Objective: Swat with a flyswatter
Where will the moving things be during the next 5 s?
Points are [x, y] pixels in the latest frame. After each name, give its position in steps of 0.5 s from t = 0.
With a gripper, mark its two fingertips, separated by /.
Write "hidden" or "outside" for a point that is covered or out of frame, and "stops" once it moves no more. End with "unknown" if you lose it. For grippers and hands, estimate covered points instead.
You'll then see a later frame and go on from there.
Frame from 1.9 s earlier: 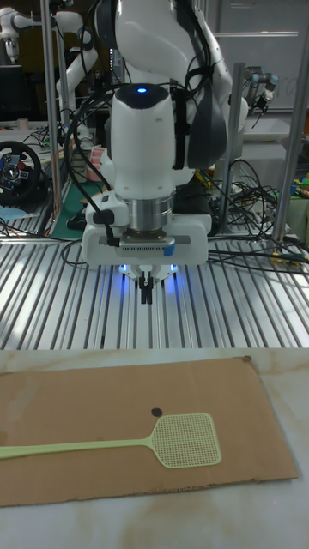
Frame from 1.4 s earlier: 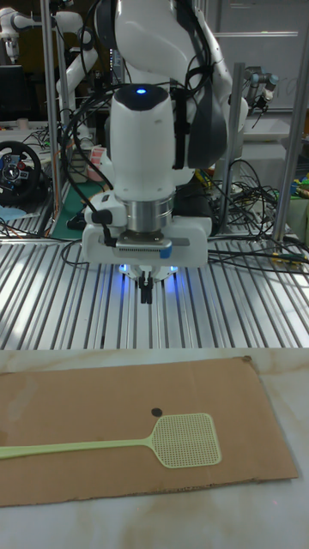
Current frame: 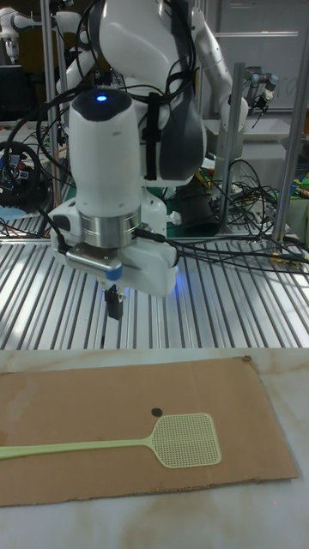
robot gripper: [112, 317]/[117, 319] [112, 317]/[117, 320] [112, 318]/[117, 320] [109, 321]/[115, 324] [99, 337]/[104, 340] [89, 353]/[93, 355] [79, 368]/[82, 371] [73, 379]/[75, 383] [63, 396]/[64, 400] [57, 409]/[58, 413] [56, 419]/[56, 423]

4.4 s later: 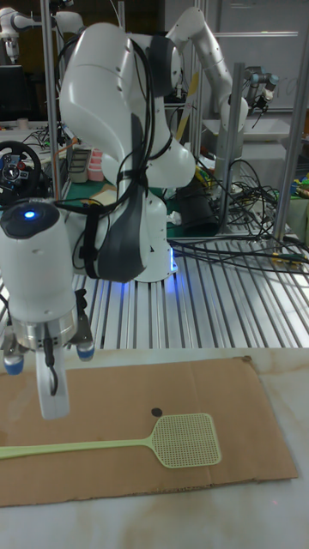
robot gripper: [57, 407]/[58, 411] [56, 417]/[56, 421] [54, 428]/[54, 432] [53, 439]/[52, 442] [55, 439]/[55, 443] [57, 440]/[57, 444] [58, 442]/[58, 446] [58, 444]/[58, 448] [58, 446]/[58, 450] stops

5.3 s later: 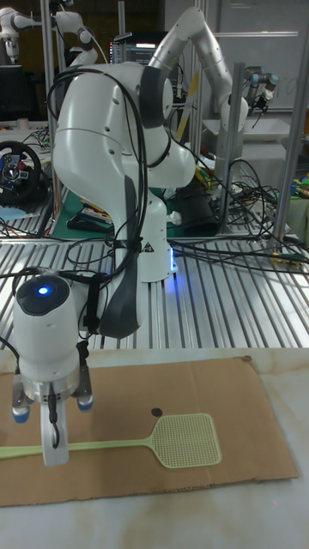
light green flyswatter: [116, 443] [116, 443] [116, 443] [116, 443] [116, 443] [116, 443] [116, 443] [115, 440] [114, 434] [113, 433] [113, 430]
robot gripper: [58, 446]/[58, 452] [59, 436]/[59, 462] [59, 430]/[59, 469] [59, 430]/[60, 469] [60, 431]/[60, 469] [60, 431]/[60, 470] [60, 432]/[60, 470] [60, 435]/[60, 466] [59, 443]/[60, 455] [59, 445]/[60, 453] [58, 442]/[59, 449]

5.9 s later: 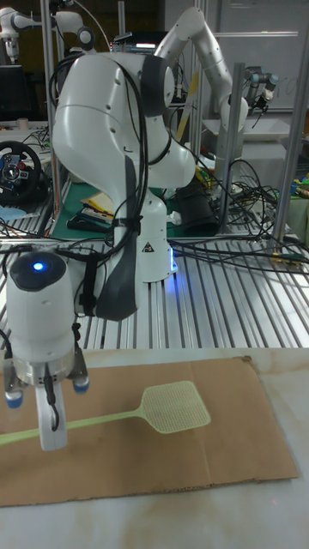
light green flyswatter: [109, 417] [106, 410] [103, 408] [100, 420] [101, 420] [102, 421] [103, 423] [104, 425] [104, 427] [105, 429] [106, 431]
robot gripper: [52, 428]/[53, 436] [47, 425]/[49, 433] [43, 425]/[46, 432] [40, 434]/[42, 441] [42, 434]/[45, 441] [43, 433]/[46, 442] [44, 431]/[47, 443] [45, 429]/[47, 444] [45, 426]/[48, 446] [46, 424]/[48, 447] [47, 422]/[49, 448]

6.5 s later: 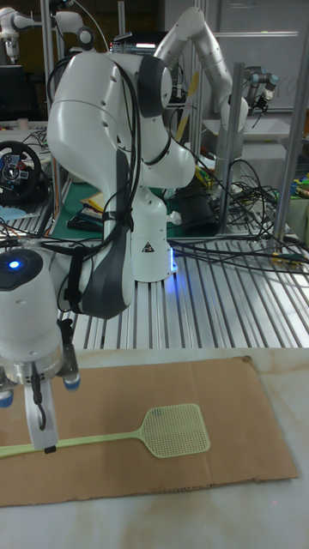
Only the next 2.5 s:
robot gripper: [49, 415]/[51, 452] [50, 411]/[58, 448] [54, 406]/[71, 441] [60, 399]/[87, 431] [66, 393]/[104, 422] [73, 388]/[117, 413]

